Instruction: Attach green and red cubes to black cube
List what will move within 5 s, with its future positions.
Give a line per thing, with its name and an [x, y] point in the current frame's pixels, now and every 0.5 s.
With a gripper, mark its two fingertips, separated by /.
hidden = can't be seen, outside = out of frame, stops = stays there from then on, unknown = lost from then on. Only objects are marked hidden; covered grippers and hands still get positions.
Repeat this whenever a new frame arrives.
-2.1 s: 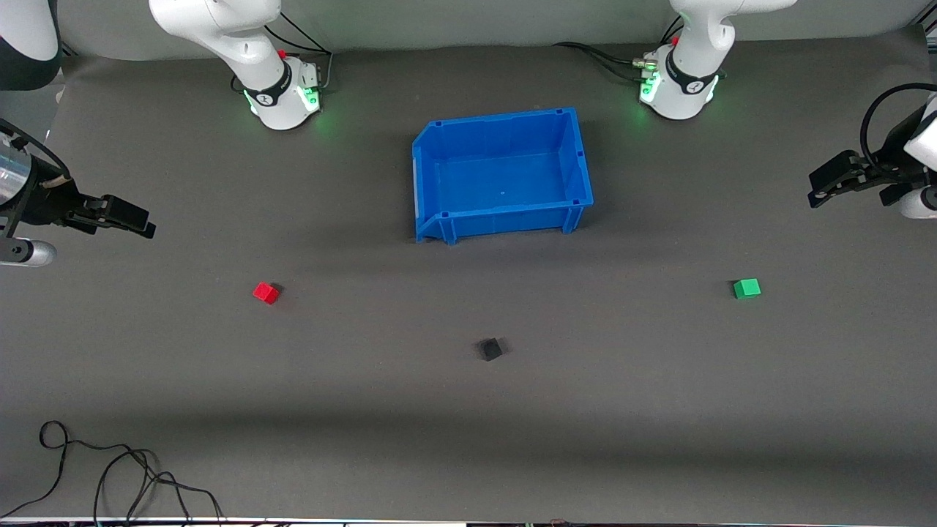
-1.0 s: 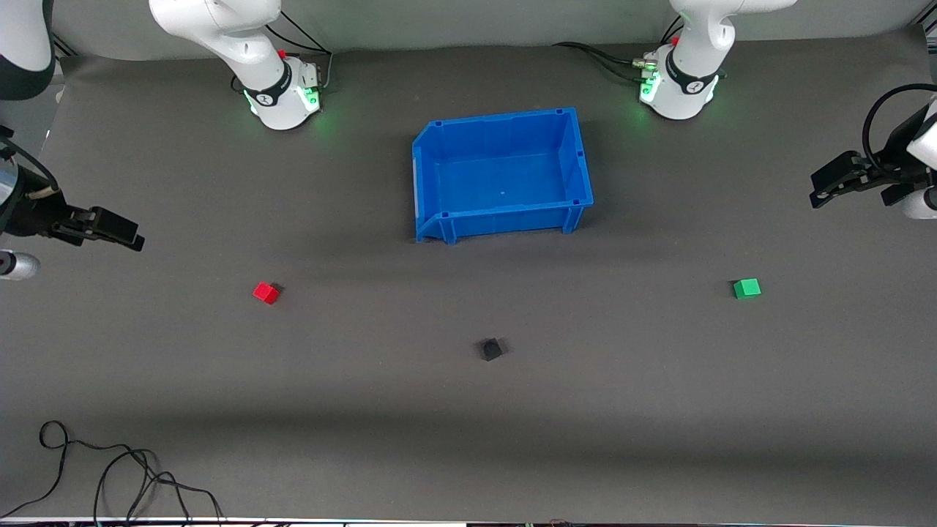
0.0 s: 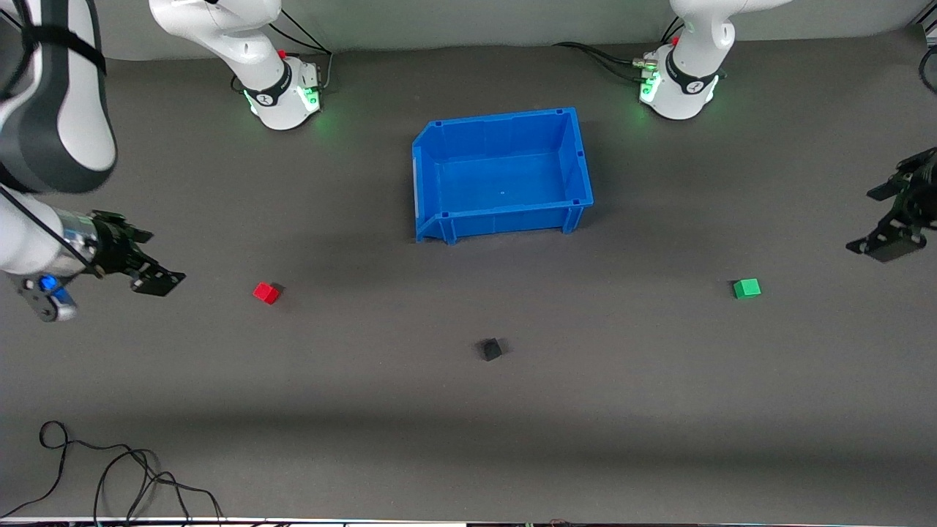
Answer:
green cube: [747, 288] [747, 288] [747, 288] [747, 288] [747, 288] [747, 288] [747, 288] [748, 292] [747, 308] [716, 319] [690, 325]
robot's left gripper: [852, 247]/[870, 199] [833, 286]/[837, 237] [797, 297]/[795, 255] [772, 302]/[767, 264] [762, 301]/[756, 267] [755, 303]/[749, 270] [749, 300]/[745, 278] [750, 299]/[747, 284] [752, 316]/[748, 301] [719, 330]/[716, 313] [685, 336]/[682, 319]
robot's right gripper: [150, 239]/[180, 277] [187, 262]/[205, 300] [218, 270]/[227, 307] [230, 287]/[252, 314] [234, 296]/[260, 318] [248, 295]/[274, 314] [257, 296]/[279, 312] [266, 305]/[270, 308] [269, 299]/[277, 306] [259, 292]/[283, 310] [263, 287]/[286, 305]

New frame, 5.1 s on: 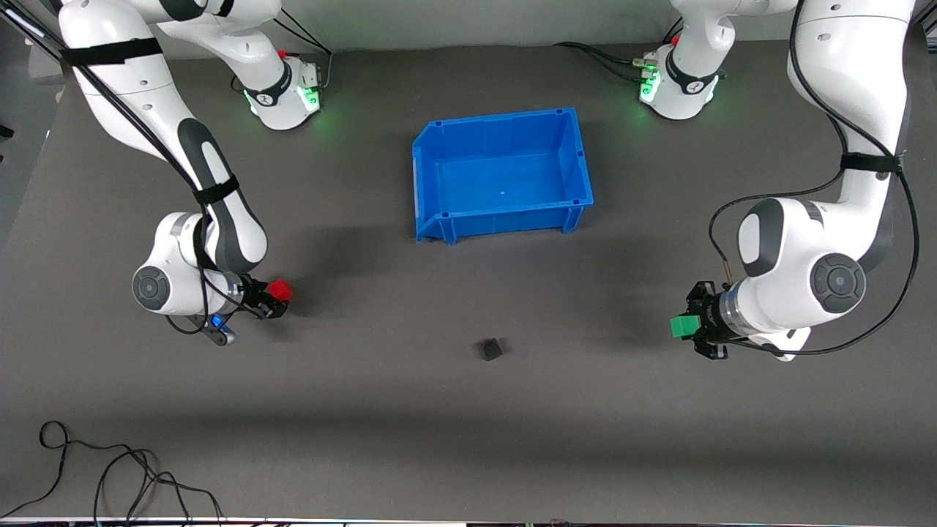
red cube: [278, 291] [280, 292] [307, 303] [359, 324] [415, 345] [454, 356] [466, 354] [474, 353] [480, 353] [495, 341] [498, 337]
green cube: [684, 326] [687, 330] [682, 332] [658, 328] [618, 324] [587, 329] [564, 330] [548, 331] [539, 332] stops
black cube: [490, 348] [490, 348] [490, 348] [490, 348] [490, 348] [490, 348] [490, 348] [492, 349] [496, 351] [515, 339] [517, 336]
robot's left gripper: [686, 337]/[683, 320] [691, 343]/[687, 325] [685, 343]/[682, 325] [662, 338]/[660, 321] [620, 334]/[618, 318] [592, 337]/[586, 322] [571, 337]/[564, 323] [553, 337]/[547, 323] [546, 339]/[541, 325] [547, 346]/[542, 332] [547, 347]/[542, 332]
robot's right gripper: [265, 287]/[285, 304] [271, 289]/[282, 298] [295, 306]/[304, 318] [357, 326]/[360, 342] [411, 339]/[414, 356] [448, 351]/[450, 368] [462, 348]/[464, 365] [473, 349]/[474, 365] [475, 348]/[476, 364] [491, 335]/[492, 351] [496, 331]/[497, 346]

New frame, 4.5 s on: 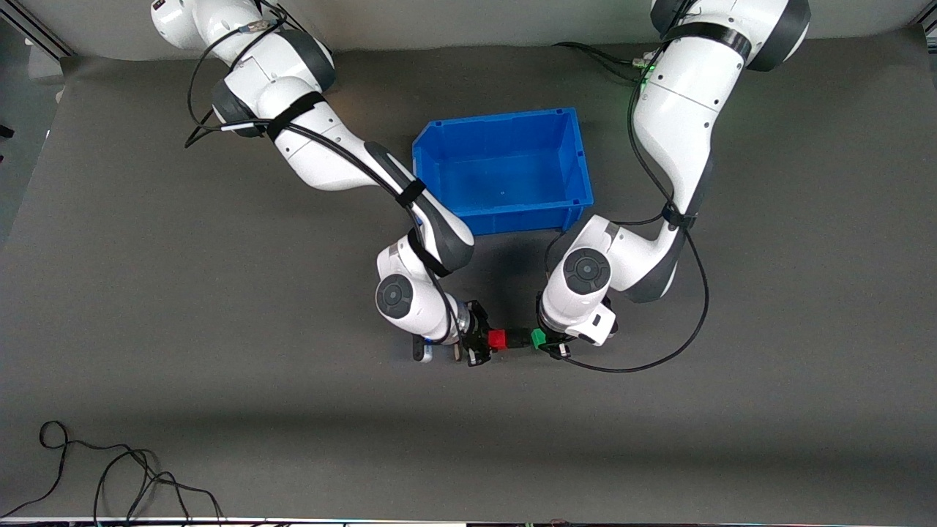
robot's left gripper: [547, 347]/[542, 332] [546, 347]/[542, 332] [543, 344]/[538, 330] [541, 343]/[537, 329] [541, 344]/[536, 327] [567, 365]/[557, 325] [662, 392]/[656, 346] [777, 369]/[787, 319] [872, 307]/[904, 263] [899, 270]/outside [883, 258]/[935, 231]
robot's right gripper: [492, 334]/[493, 350] [495, 330]/[496, 346] [495, 328]/[496, 344] [492, 322]/[494, 348] [462, 338]/[464, 378] [408, 348]/[418, 389] [282, 316]/[316, 346] [213, 261]/[256, 282] [134, 230]/[184, 238] [119, 228]/[170, 233] [116, 228]/[168, 233]

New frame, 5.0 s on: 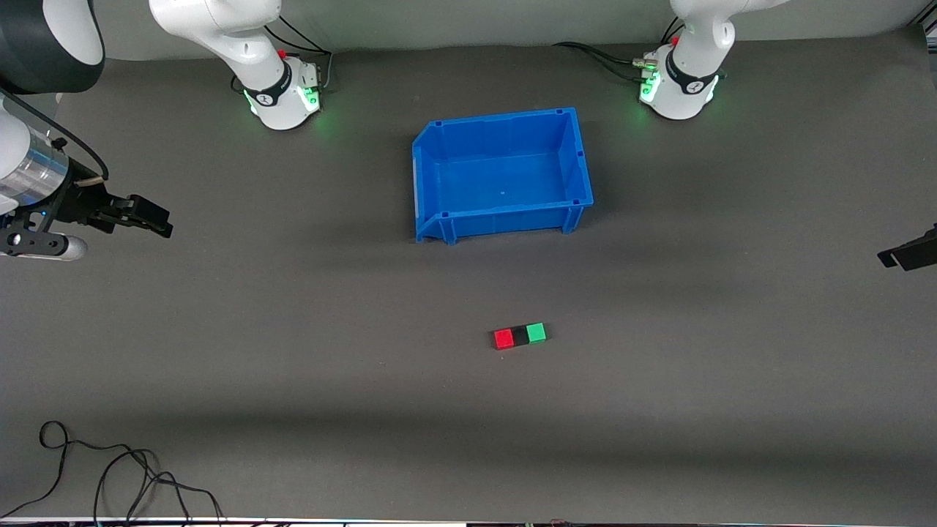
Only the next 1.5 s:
robot's left gripper: [883, 259]/[935, 231] [873, 254]/[932, 236] [859, 251]/[921, 238] [858, 233]/[925, 225]

